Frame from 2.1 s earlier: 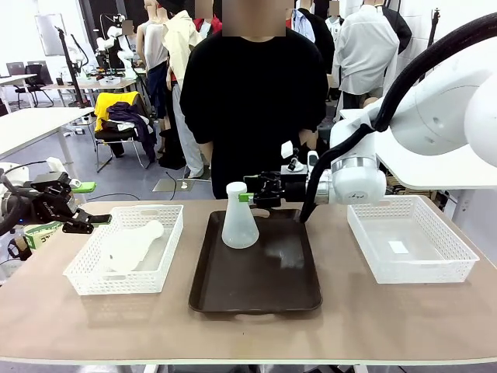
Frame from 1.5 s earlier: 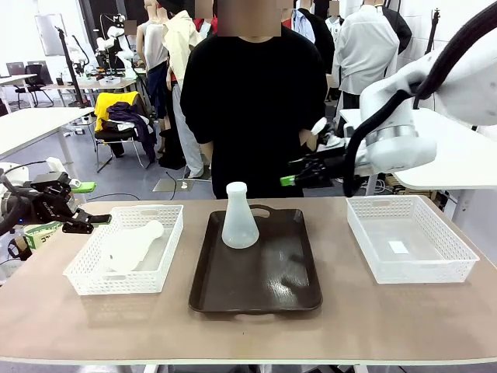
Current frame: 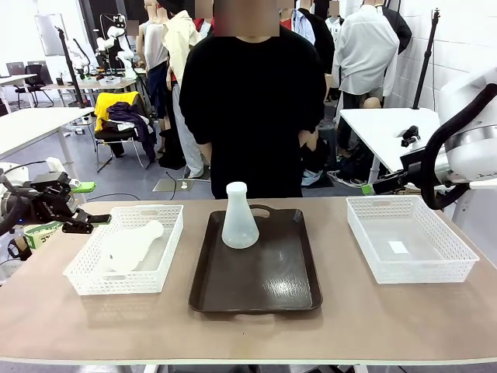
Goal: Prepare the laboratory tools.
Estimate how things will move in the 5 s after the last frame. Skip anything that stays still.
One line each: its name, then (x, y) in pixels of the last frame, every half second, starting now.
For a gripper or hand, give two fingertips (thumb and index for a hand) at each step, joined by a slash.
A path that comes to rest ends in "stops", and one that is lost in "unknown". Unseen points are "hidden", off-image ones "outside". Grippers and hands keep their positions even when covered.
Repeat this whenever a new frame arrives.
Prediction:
hand on the left: outside outside outside outside (196, 170)/(190, 181) (177, 176)/(156, 193) (184, 179)/(158, 195) (187, 178)/(160, 192) (185, 179)/(157, 194) (184, 178)/(158, 195) (186, 180)/(162, 197)
hand on the right: outside outside outside outside (305, 183)/(305, 190) (315, 183)/(315, 191) (326, 188)/(327, 196) (329, 190)/(330, 198) (326, 190)/(327, 198) (321, 190)/(322, 198) (321, 191)/(322, 198)
robot's left gripper: (95, 190)/(111, 219) (95, 190)/(111, 219) (95, 190)/(111, 219) (95, 190)/(111, 219) (95, 190)/(111, 219) (95, 190)/(111, 219) (95, 190)/(111, 219) (95, 190)/(111, 219) (98, 191)/(110, 219) (116, 176)/(106, 190) (148, 201)/(128, 195)

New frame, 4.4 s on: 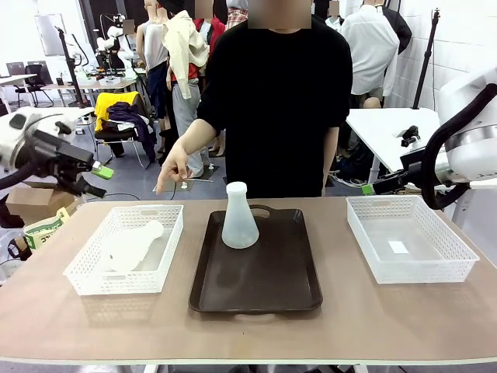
translucent white conical flask: (132, 246) (132, 246) (132, 246) (132, 246) (132, 246) (131, 246) (129, 247) (128, 247) (128, 247) (121, 231) (112, 211)
hand on the left: (184, 177)/(157, 194) (186, 179)/(161, 196) (187, 182)/(165, 199) (189, 183)/(169, 201) (192, 183)/(172, 201) (195, 183)/(175, 200) (201, 180)/(182, 189) (225, 190)/(214, 193) (234, 196)/(229, 202) (235, 198)/(231, 205) (235, 199)/(231, 207)
hand on the right: (321, 190)/(322, 198) (321, 191)/(322, 198) (321, 191)/(322, 199) (321, 191)/(323, 199) (323, 191)/(325, 199) (328, 192)/(329, 200) stops
robot's left gripper: (112, 177)/(107, 196) (144, 195)/(124, 191) (155, 223)/(134, 213) (165, 234)/(143, 226) (167, 236)/(144, 228) (163, 235)/(148, 230) (161, 235)/(148, 231) (160, 235)/(148, 231) (160, 235)/(148, 231) (160, 235)/(148, 231) (148, 201)/(135, 195)

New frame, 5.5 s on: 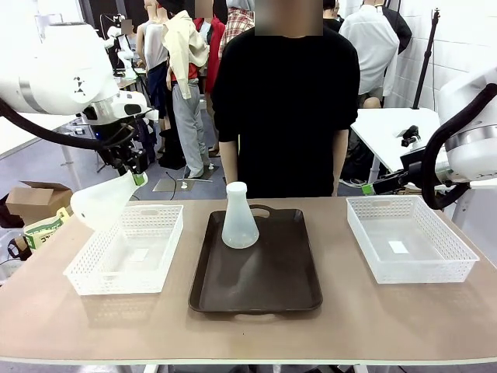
translucent white conical flask: (106, 200) (106, 203) (107, 203) (107, 204) (118, 194) (145, 170) (180, 127) (188, 123) (229, 155) (266, 199) (271, 227)
hand on the right: (332, 191)/(334, 199) (335, 190)/(332, 197) (302, 183)/(301, 199) (281, 181)/(281, 203) (279, 183)/(280, 208) (281, 181)/(282, 206) (281, 177)/(281, 203) (281, 175)/(282, 201) (282, 174)/(283, 201) (283, 173)/(284, 200) (285, 175)/(288, 202)
robot's left gripper: (141, 184)/(127, 179) (141, 185)/(127, 181) (142, 184)/(127, 180) (142, 184)/(127, 180) (142, 185)/(127, 180) (168, 150)/(156, 144) (199, 93)/(191, 86) (192, 95)/(188, 88) (222, 115)/(220, 107) (273, 175)/(272, 162) (279, 208)/(278, 195)

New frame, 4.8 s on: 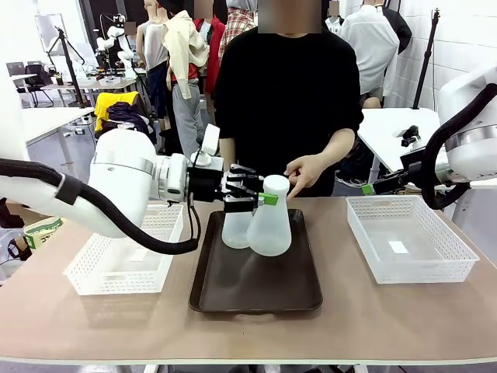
translucent white conical flask: (270, 221) (271, 236) (271, 247) (270, 249) (271, 248) (269, 250) stops
hand on the right: (284, 173)/(287, 200) (286, 177)/(289, 204) (289, 179)/(291, 207) (295, 177)/(297, 203) (308, 175)/(309, 197) (322, 186)/(323, 200) (334, 194)/(335, 202) (333, 194)/(335, 202) (331, 194)/(333, 202) (327, 195)/(328, 203) (322, 197)/(324, 205)
robot's left gripper: (277, 200)/(276, 186) (283, 218)/(282, 205) (280, 229)/(280, 216) (277, 233)/(277, 215) (268, 239)/(270, 217) stops

